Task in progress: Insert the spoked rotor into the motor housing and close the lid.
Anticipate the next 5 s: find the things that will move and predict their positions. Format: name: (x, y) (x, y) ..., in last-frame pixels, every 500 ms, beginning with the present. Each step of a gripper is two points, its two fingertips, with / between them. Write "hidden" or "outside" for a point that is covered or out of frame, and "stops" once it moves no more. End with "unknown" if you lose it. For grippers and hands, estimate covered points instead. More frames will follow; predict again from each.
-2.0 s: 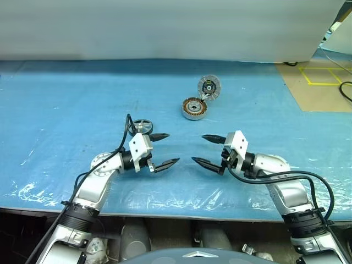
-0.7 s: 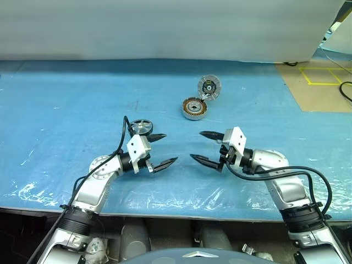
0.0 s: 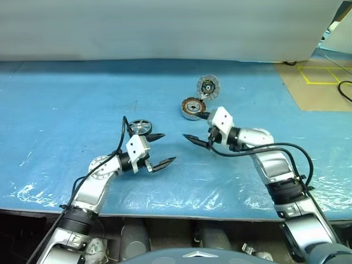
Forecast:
motor housing with copper coils: (194, 108) (193, 108) (192, 108) (192, 108) (192, 108) (193, 108) (196, 111) (193, 129) (190, 141) (187, 137) (189, 135)
round grey motor lid: (208, 87) (207, 87) (207, 87) (207, 87) (206, 87) (211, 91) (220, 99) (215, 111) (208, 118) (202, 113) (199, 109)
right gripper: (194, 114)/(183, 135) (192, 108)/(181, 127) (197, 107)/(185, 123) (203, 105)/(189, 118) (202, 104)/(187, 119) (203, 104)/(190, 118) (207, 108)/(192, 122) (204, 121)/(192, 142) (201, 131)/(191, 153) (200, 128)/(192, 151) (202, 123)/(195, 147)

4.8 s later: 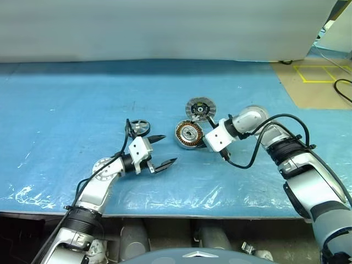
motor housing with copper coils: (189, 135) (188, 135) (180, 136) stops
round grey motor lid: (201, 109) (197, 108) (186, 109) stops
small metal ring: hidden hidden (217, 140) (217, 140) (217, 140) (217, 140) (216, 140) (202, 128) (190, 123) (185, 128) (181, 134)
left gripper: (166, 136)/(178, 158) (168, 136)/(180, 158) (169, 136)/(180, 158) (167, 137)/(178, 159) (165, 138)/(177, 159) (163, 139)/(175, 160) (163, 139)/(175, 160) (162, 138)/(174, 159) stops
right gripper: (202, 123)/(195, 147) (200, 123)/(195, 146) (184, 127)/(193, 141) (201, 128)/(203, 140) (219, 129)/(214, 139) (220, 133)/(214, 142) (218, 137)/(213, 144) (203, 125)/(200, 131) (191, 119)/(189, 126) (186, 125)/(184, 131) (181, 131)/(180, 136)

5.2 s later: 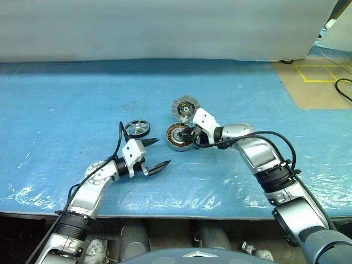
left gripper: (159, 139)/(171, 160) (159, 139)/(171, 161) (160, 140)/(172, 161) (160, 140)/(172, 161) (160, 140)/(172, 161) (161, 140)/(172, 161) (161, 139)/(172, 160) (160, 134)/(171, 156) (156, 126)/(167, 147) (159, 129)/(171, 149) (162, 133)/(173, 154)
right gripper: (180, 132)/(179, 137) (180, 131)/(178, 136) (181, 131)/(178, 137) (180, 128)/(177, 136) (176, 129)/(175, 133) (174, 133)/(174, 135) (171, 133)/(171, 135) (169, 132)/(169, 134) (176, 130)/(175, 132) (177, 131)/(176, 133) (176, 133)/(175, 135)

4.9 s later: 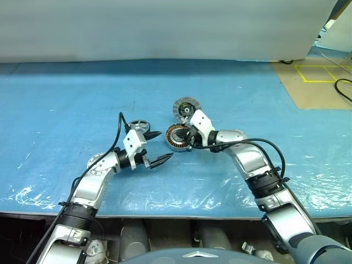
left gripper: (162, 133)/(173, 153) (162, 133)/(173, 154) (162, 133)/(173, 154) (162, 134)/(173, 155) (163, 134)/(174, 155) (163, 134)/(174, 155) (163, 135)/(174, 156) (163, 135)/(174, 156) (161, 133)/(172, 153) (155, 127)/(167, 146) (145, 113)/(153, 133)
right gripper: (176, 132)/(175, 134) (174, 135)/(174, 137) (175, 136)/(174, 138) (175, 137)/(174, 139) (175, 137)/(175, 140) (174, 137)/(173, 139) (172, 138)/(171, 140) (170, 139)/(170, 142) (169, 130)/(168, 133) (174, 139)/(174, 141) (175, 135)/(175, 137)

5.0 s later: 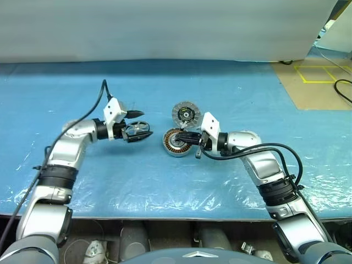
motor housing with copper coils: (178, 142) (179, 142) (181, 142) (182, 142) (182, 142) (183, 143) stops
round grey motor lid: (186, 115) (189, 115) (191, 115) (191, 115) (191, 115) (193, 115) stops
small metal ring: (177, 140) (179, 140) hidden hidden hidden (183, 141) (184, 141) (185, 141) (185, 141) hidden hidden
spoked rotor: (137, 130) (139, 130) (141, 129) (142, 130) (143, 133) (144, 134) (155, 135) (171, 125) (180, 130) (182, 135) (184, 138)
left gripper: (145, 113)/(153, 133) (133, 113)/(139, 130) (136, 114)/(143, 129) (140, 118)/(145, 132) (143, 124)/(147, 135) (145, 128)/(148, 136) (155, 129)/(156, 136) (171, 119)/(172, 127) (180, 123)/(179, 131) (183, 130)/(182, 138) (187, 133)/(186, 139)
right gripper: (175, 135)/(175, 137) (175, 136)/(175, 138) (176, 137)/(175, 139) (176, 137)/(176, 139) (176, 136)/(176, 138) (176, 134)/(175, 136) (185, 132)/(185, 135) (196, 136)/(196, 138) (203, 140)/(203, 142) (205, 140)/(204, 142) (206, 136)/(205, 138)

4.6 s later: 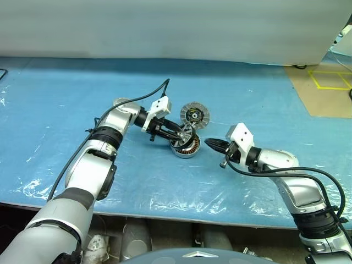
motor housing with copper coils: (185, 143) (185, 143) (186, 143) (184, 143) (182, 143) (180, 143) (181, 139) (183, 132) stops
round grey motor lid: (195, 116) (195, 116) (196, 116) (193, 116) (190, 117) (184, 127) (181, 135) (183, 128) stops
left gripper: (183, 131)/(183, 139) (188, 133)/(187, 139) (192, 136)/(192, 140) (190, 139)/(189, 141) (175, 144)/(175, 146) (160, 153)/(159, 155) (155, 155)/(154, 156) (156, 153)/(155, 154) (157, 152)/(156, 153) stops
right gripper: (205, 140)/(204, 141) (206, 135)/(206, 137) (208, 131)/(207, 133) (208, 120)/(207, 122) (205, 107)/(204, 108) (180, 120)/(179, 122) (169, 134)/(166, 140) (176, 121)/(167, 135) (181, 114)/(169, 131) (175, 120)/(171, 126) (182, 117)/(169, 134)

